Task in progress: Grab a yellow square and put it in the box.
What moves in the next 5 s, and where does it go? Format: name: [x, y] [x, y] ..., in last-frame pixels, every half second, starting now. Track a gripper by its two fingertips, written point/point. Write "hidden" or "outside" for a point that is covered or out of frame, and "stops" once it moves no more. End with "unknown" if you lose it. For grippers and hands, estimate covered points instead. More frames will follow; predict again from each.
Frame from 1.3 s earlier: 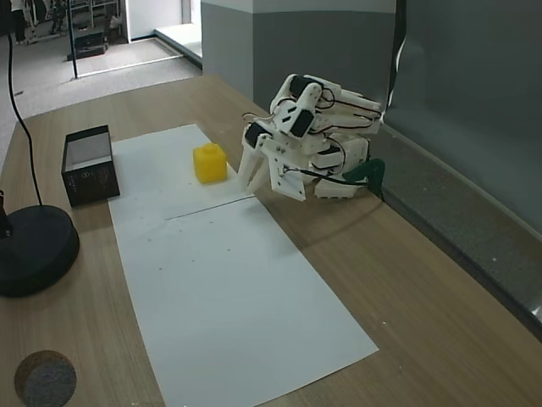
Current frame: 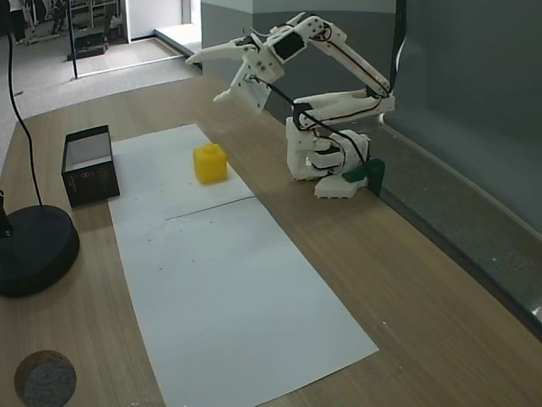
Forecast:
yellow cube: [210, 164] [210, 164] [210, 164] [211, 164] [193, 149] [138, 113] [95, 105] [90, 136] [86, 166] [85, 172] [85, 172]
gripper: [211, 98]/[190, 72] [215, 123]/[183, 121] [220, 138]/[191, 140] [229, 158]/[201, 160] [223, 162]/[207, 162] [140, 100]/[125, 92] [92, 109]/[80, 99] [99, 140]/[81, 128] [101, 101]/[98, 97] [166, 61]/[160, 57] [232, 70]/[229, 64]

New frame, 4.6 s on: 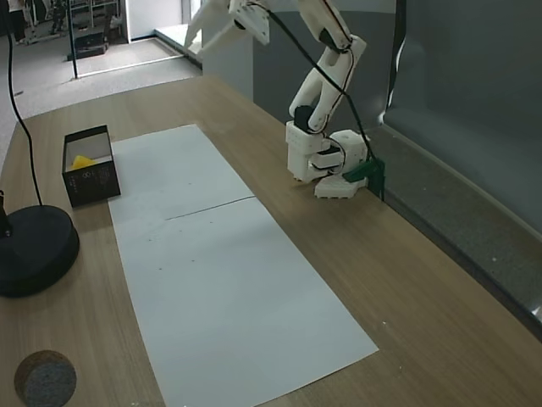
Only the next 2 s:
gripper: [191, 54]/[186, 50] [235, 72]/[232, 66] [231, 66]/[230, 60] [211, 144]/[208, 140] [233, 187]/[229, 185]

